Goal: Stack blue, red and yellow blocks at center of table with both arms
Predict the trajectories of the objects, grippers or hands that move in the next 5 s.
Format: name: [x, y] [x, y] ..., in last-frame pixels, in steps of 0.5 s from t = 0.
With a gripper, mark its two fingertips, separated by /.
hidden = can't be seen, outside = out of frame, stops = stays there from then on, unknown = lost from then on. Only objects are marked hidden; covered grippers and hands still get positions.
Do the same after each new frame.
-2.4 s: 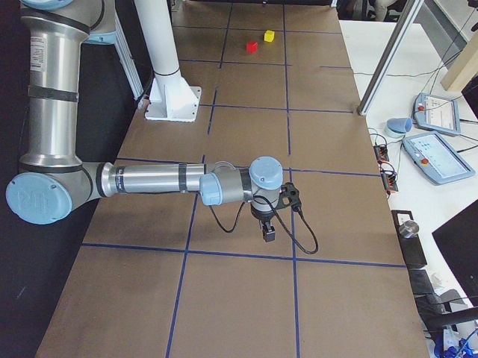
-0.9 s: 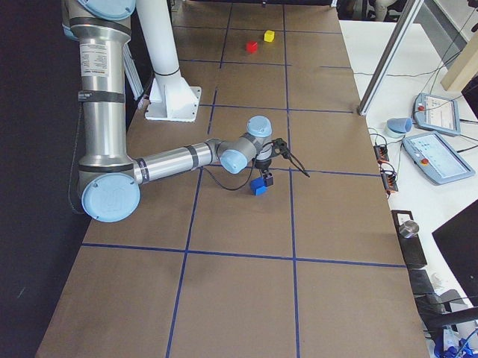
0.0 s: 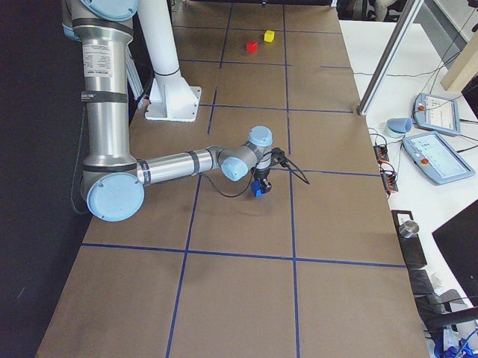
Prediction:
blue block: [258, 188] [262, 154] [267, 121] [260, 104] stops
robot's left gripper: [265, 2]/[263, 8] [265, 2]/[263, 8] [266, 2]/[263, 8] [266, 2]/[263, 8] [266, 2]/[263, 8] [266, 2]/[263, 8] [267, 1]/[265, 7] [272, 1]/[269, 6] [278, 2]/[273, 7] [273, 14]/[268, 19] [265, 33]/[260, 38]
robot's right gripper: [258, 182]/[264, 192] [267, 157]/[269, 166] [269, 117]/[269, 125] [262, 100]/[262, 106] [258, 100]/[258, 107] [263, 92]/[263, 104] [281, 96]/[283, 109] [291, 134]/[300, 149] [270, 197]/[283, 217] [244, 228]/[252, 253] [241, 230]/[248, 256]

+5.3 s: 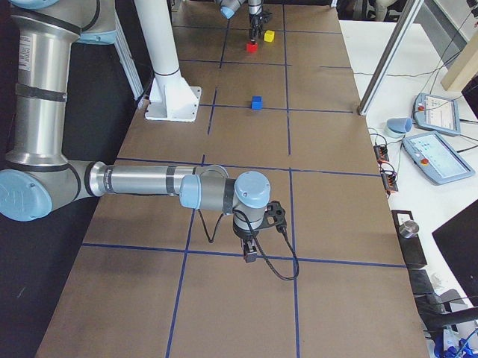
red block: [252, 47] [251, 48] [251, 52] [252, 62] [253, 72] [254, 82] [257, 86] [259, 90] [261, 93] stops
robot's left gripper: [260, 39]/[254, 45] [254, 44]/[248, 50] [253, 47]/[249, 51] [254, 48]/[251, 52] [254, 62]/[252, 67] [254, 83]/[253, 89] [255, 92]/[254, 99] [258, 91]/[258, 98] stops

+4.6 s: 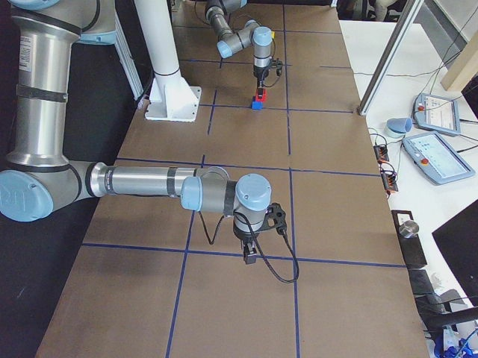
robot's left gripper: [260, 93]/[260, 99] [260, 93]/[259, 99] [259, 92]/[259, 98] [259, 92]/[259, 98] [258, 92]/[258, 98] [258, 92]/[257, 99] [259, 86]/[258, 95] [268, 66]/[265, 75] [280, 35]/[274, 42] [275, 21]/[269, 27] [272, 24]/[266, 30]

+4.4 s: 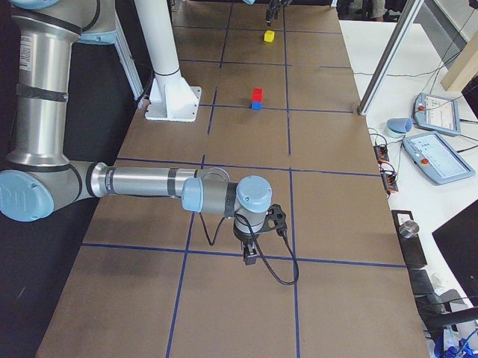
yellow block: [269, 36] [269, 36] [269, 36] [269, 36] [268, 38] [271, 40] [277, 43] [271, 59] [262, 75] [254, 85] [257, 85]
robot's left gripper: [275, 21]/[269, 27] [273, 24]/[266, 30] [272, 26]/[268, 33] [271, 31]/[266, 37] [268, 36]/[263, 42] [270, 41]/[267, 44] [276, 45]/[274, 48] [273, 59]/[273, 63] [258, 76]/[259, 81] [250, 86]/[250, 92] [254, 86]/[254, 92]

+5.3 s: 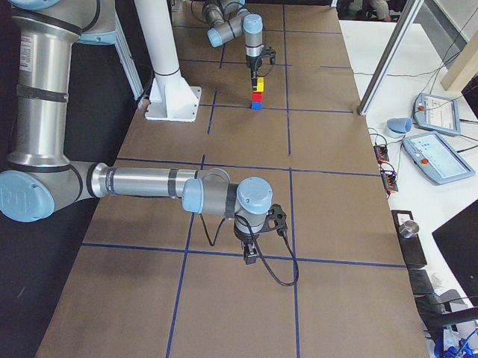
robot's left gripper: [255, 85]/[255, 91] [257, 86]/[257, 92] [257, 86]/[257, 92] [257, 86]/[257, 93] [257, 82]/[256, 92] [263, 69]/[262, 79] [278, 40]/[275, 48] [278, 9]/[274, 15] outside/[261, 4] outside/[255, 4] outside/[253, 3]

